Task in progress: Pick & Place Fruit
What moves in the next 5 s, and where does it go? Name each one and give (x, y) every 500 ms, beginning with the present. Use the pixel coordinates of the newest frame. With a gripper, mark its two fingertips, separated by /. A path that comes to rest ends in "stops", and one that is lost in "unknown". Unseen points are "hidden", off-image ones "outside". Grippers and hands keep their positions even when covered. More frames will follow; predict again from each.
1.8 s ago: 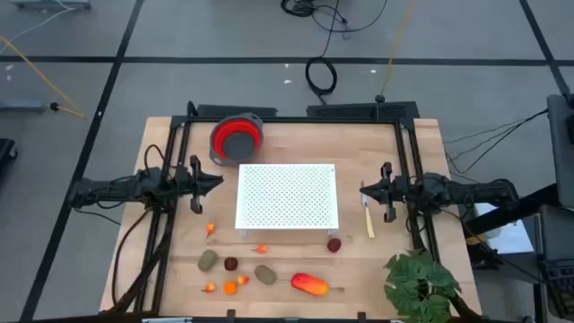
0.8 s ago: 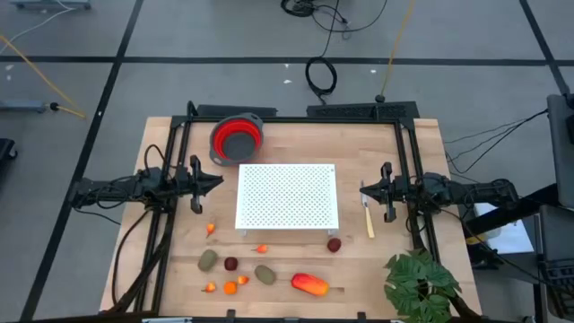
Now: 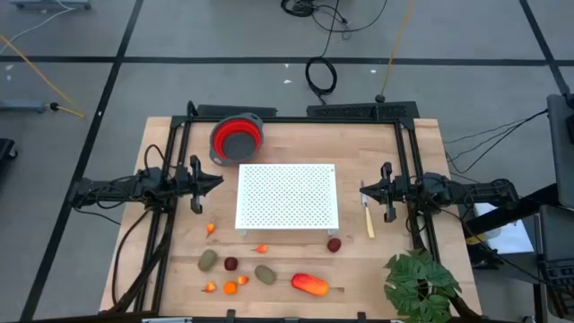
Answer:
robot's left gripper: (223, 179)/(224, 181) (223, 179)/(224, 181) (223, 179)/(224, 181) (217, 168)/(218, 169) (208, 152)/(208, 153) (237, 138)/(238, 140) (238, 122)/(239, 123) (229, 113)/(231, 115) (220, 103)/(221, 105) (212, 110)/(214, 111) (207, 112)/(220, 115)

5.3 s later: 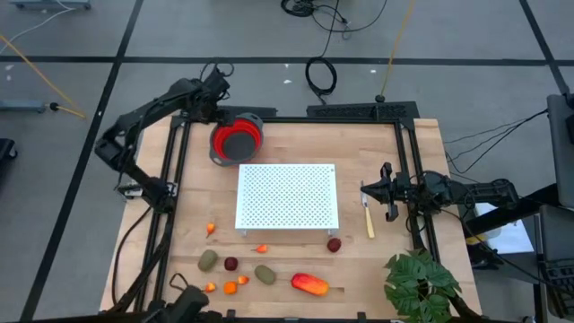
red and gray colander: (237, 140) (237, 140) (237, 140) (239, 140) (239, 137) (232, 120) (239, 120) (254, 131) (255, 151) (254, 174) (255, 186)
robot's left gripper: (206, 122)/(220, 125) (204, 130)/(218, 132) (209, 133)/(221, 136) (215, 132)/(218, 133) (215, 129)/(216, 129) (207, 113)/(207, 113) (211, 104)/(211, 104) (232, 127)/(232, 127) (239, 154)/(239, 154) (230, 171)/(230, 171) (235, 171)/(236, 171)

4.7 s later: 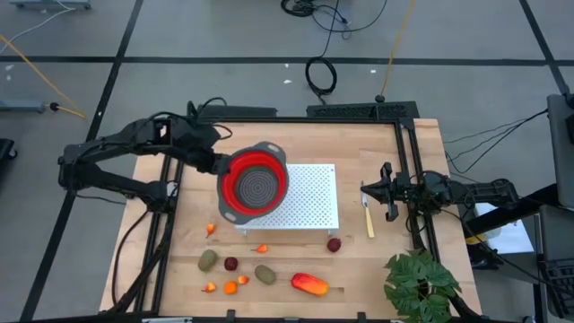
robot's left gripper: (231, 171)/(231, 171) (239, 174)/(239, 174) (239, 173)/(240, 173) (240, 175)/(240, 175) (241, 176)/(241, 177) (240, 173)/(242, 174) (239, 173)/(243, 176) (236, 170)/(244, 176) (226, 167)/(234, 173) (212, 144)/(222, 149) (208, 141)/(216, 148)

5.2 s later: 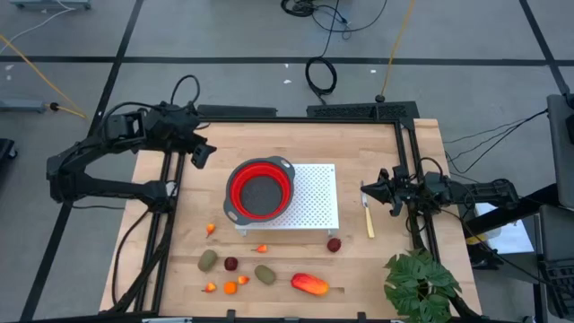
robot's left gripper: (208, 140)/(216, 148) (208, 142)/(214, 151) (222, 156)/(226, 165) (218, 158)/(221, 168) (217, 165)/(216, 178) (203, 168)/(201, 182) (207, 176)/(205, 190) (202, 180)/(198, 193) stops
robot's right gripper: (359, 191)/(359, 191) (362, 186)/(362, 186) (348, 189)/(348, 189) (324, 206)/(324, 206) (308, 222)/(308, 222) (301, 239)/(301, 239) (301, 255)/(301, 255) (304, 279)/(304, 279) (314, 282)/(314, 282) (315, 284)/(315, 284) (310, 286)/(310, 286)

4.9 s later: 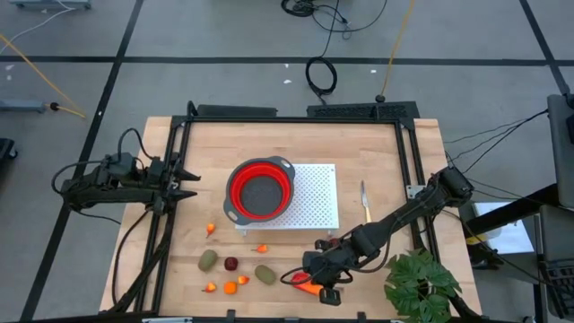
robot's right gripper: (313, 284)/(313, 284) (312, 294)/(312, 294) (317, 295)/(317, 295) (317, 293)/(317, 293) (315, 293)/(315, 286) (315, 297)/(314, 281) (314, 300)/(313, 284) (310, 299)/(311, 276) (310, 301)/(310, 276) (309, 295)/(310, 270) (311, 293)/(312, 269)

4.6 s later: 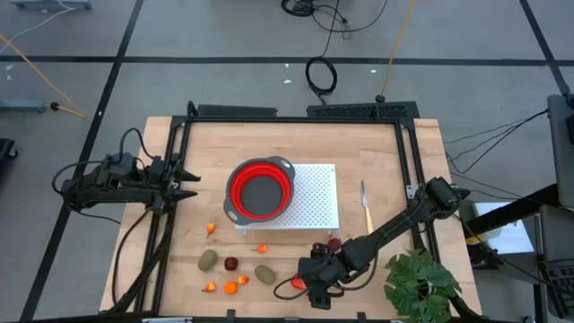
large red-orange fruit: (309, 284) (310, 283) (311, 281) (310, 280) (301, 281) (295, 264) (291, 234) (291, 193) (301, 170) (299, 171) (311, 180)
robot's right gripper: (309, 295)/(310, 270) (311, 292)/(312, 268) (315, 290)/(316, 266) (317, 288)/(317, 273) (311, 299)/(311, 285) (296, 275)/(295, 259) (291, 242)/(292, 223) (295, 192)/(300, 177) (306, 170)/(311, 159) (302, 170)/(312, 157) (288, 189)/(293, 174)

